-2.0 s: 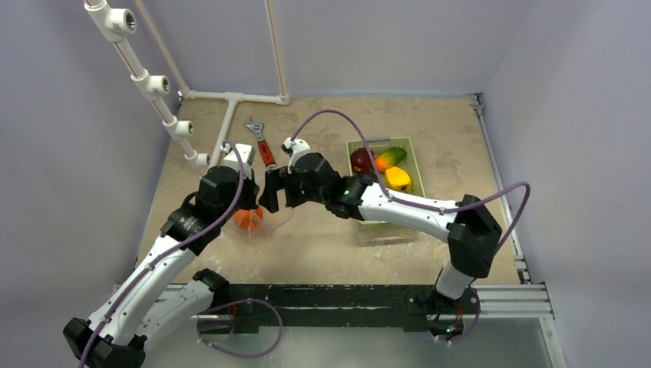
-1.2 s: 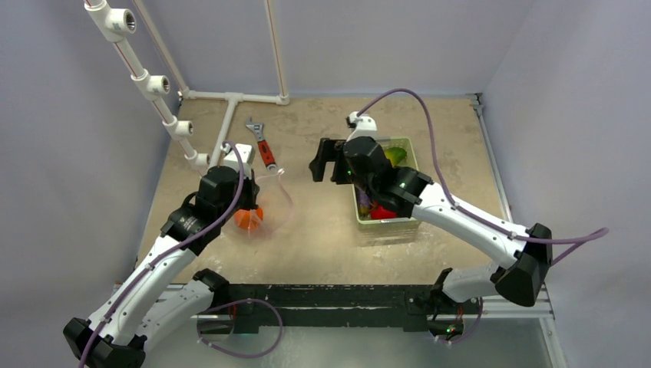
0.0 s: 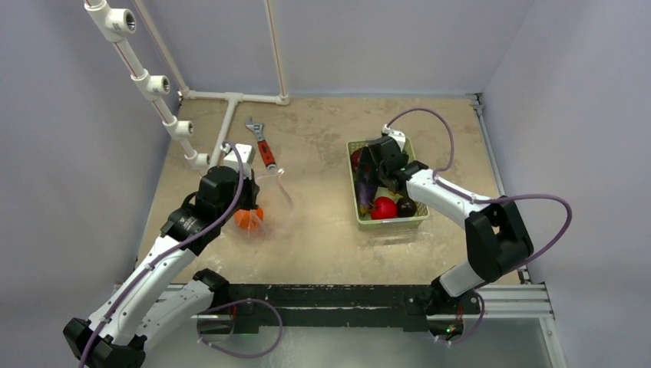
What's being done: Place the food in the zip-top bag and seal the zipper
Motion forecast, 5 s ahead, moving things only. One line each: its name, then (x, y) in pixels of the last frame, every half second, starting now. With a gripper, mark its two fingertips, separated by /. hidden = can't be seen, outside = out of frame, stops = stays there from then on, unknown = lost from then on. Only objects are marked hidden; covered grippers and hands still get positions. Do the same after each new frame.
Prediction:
purple eggplant: (366, 191) (366, 191) (366, 191) (364, 177) (324, 183) (294, 214) (284, 218) (279, 214) (273, 212) (264, 215) (261, 216)
robot's right gripper: (360, 174)/(386, 179) (356, 178)/(379, 182) (359, 177)/(379, 181) (357, 155)/(378, 159) (312, 165)/(333, 162) (278, 204)/(295, 192) (264, 210)/(281, 199) (257, 204)/(275, 194) (256, 200)/(281, 190) (263, 189)/(289, 180) (307, 159)/(336, 158)

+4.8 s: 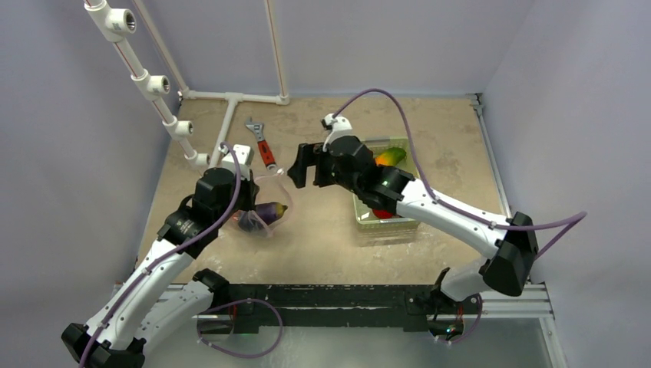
robot's right gripper: (290, 170)/(318, 165) (339, 145)/(368, 151) (358, 154)/(385, 162) (356, 156)/(381, 165) (355, 147)/(378, 157) (354, 150)/(373, 158) (355, 150)/(372, 158) (370, 142)/(370, 142) (360, 145)/(380, 153) (353, 153)/(374, 163) (353, 154)/(371, 163)

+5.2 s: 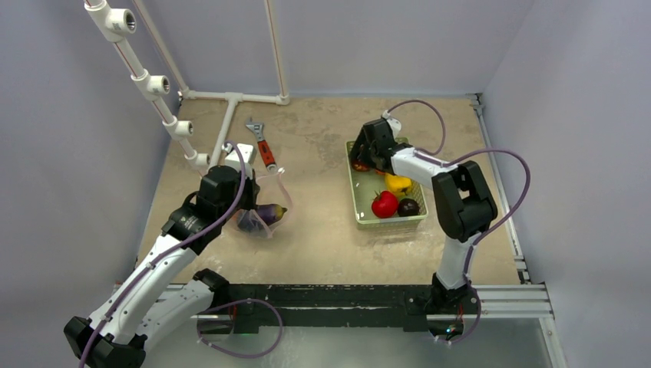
dark red apple: (362, 161) (367, 146) (359, 146) (324, 165) (288, 184) (270, 195) stops
robot's right gripper: (353, 153)/(372, 162) (361, 137)/(380, 147) (356, 137)/(375, 142) (302, 180)/(319, 175) (271, 203)/(290, 196) (258, 196)/(277, 191) (254, 194)/(281, 190) (260, 177)/(287, 174) (283, 194)/(305, 194) (289, 216)/(300, 216) (284, 215)/(296, 216)

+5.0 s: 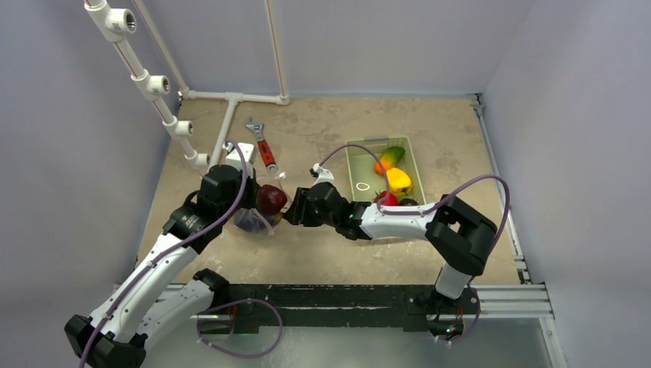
clear zip-top bag: (259, 205) (260, 205) (263, 202) (267, 193) (269, 190) (275, 198) (264, 184) (251, 197) (252, 201) (255, 205) (260, 204)
small orange pumpkin: hidden hidden hidden hidden (263, 185) (275, 194) (254, 187) (234, 201) (232, 210) (235, 214) (236, 215)
purple eggplant: (258, 219) (258, 219) (260, 217) (264, 210) (272, 205) (288, 212) (269, 200) (254, 208) (257, 210) (263, 208) (266, 207)
dark red apple: (270, 199) (269, 199) (269, 195) (270, 185) (272, 183) (283, 193) (267, 184) (256, 194) (257, 196) stops
robot's left gripper: (259, 185)/(259, 185) (259, 185)/(259, 185) (259, 185)/(259, 185) (254, 185)/(254, 185) (228, 158)/(228, 158) (243, 184)/(243, 184) (232, 157)/(232, 157) (240, 162)/(240, 162) (249, 174)/(249, 174) (249, 181)/(249, 181) (252, 183)/(252, 183)
robot's right gripper: (284, 215)/(296, 216) (283, 210)/(290, 210) (288, 209)/(288, 209) (290, 189)/(290, 189) (295, 164)/(295, 164) (294, 186)/(294, 186) (288, 168)/(288, 168) (282, 201)/(282, 201) (291, 197)/(291, 197) (303, 184)/(303, 184) (302, 179)/(314, 178)

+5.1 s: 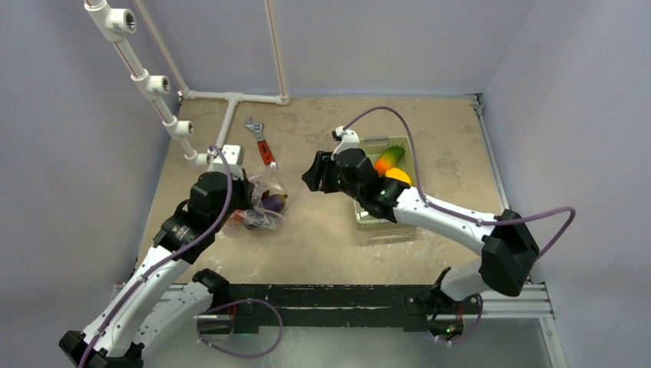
red tomato: hidden (384, 205) (384, 205) (384, 205) (383, 205) (380, 205) (375, 197) (359, 173) (335, 157) (285, 181) (271, 194)
robot's right gripper: (304, 175)/(318, 175) (328, 169)/(356, 172) (353, 184)/(382, 195) (368, 191)/(394, 205) (375, 193)/(400, 208) (372, 195)/(393, 207) (371, 191)/(390, 202) (364, 160)/(384, 170) (324, 153)/(344, 154) (271, 183)/(292, 179) (259, 193)/(281, 189)

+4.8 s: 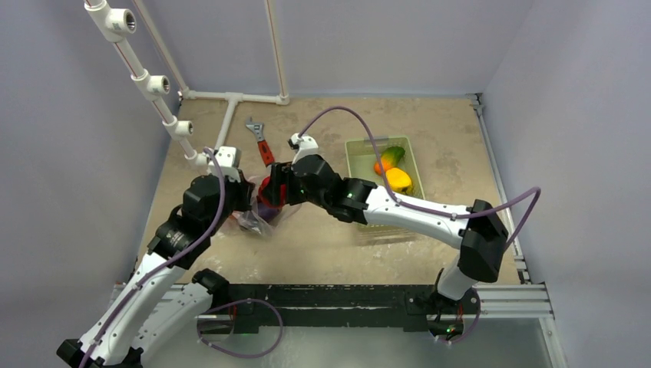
red tomato: (273, 191) (267, 199) (272, 207) stops
robot's right gripper: (263, 191)/(284, 187) (252, 196)/(277, 191) (252, 191)/(281, 186) (281, 166)/(312, 169) (349, 152)/(378, 164) (373, 145)/(399, 156) (381, 146)/(404, 156) (381, 153)/(403, 162) (383, 155)/(398, 161) (384, 146)/(400, 153) (379, 134)/(396, 140)

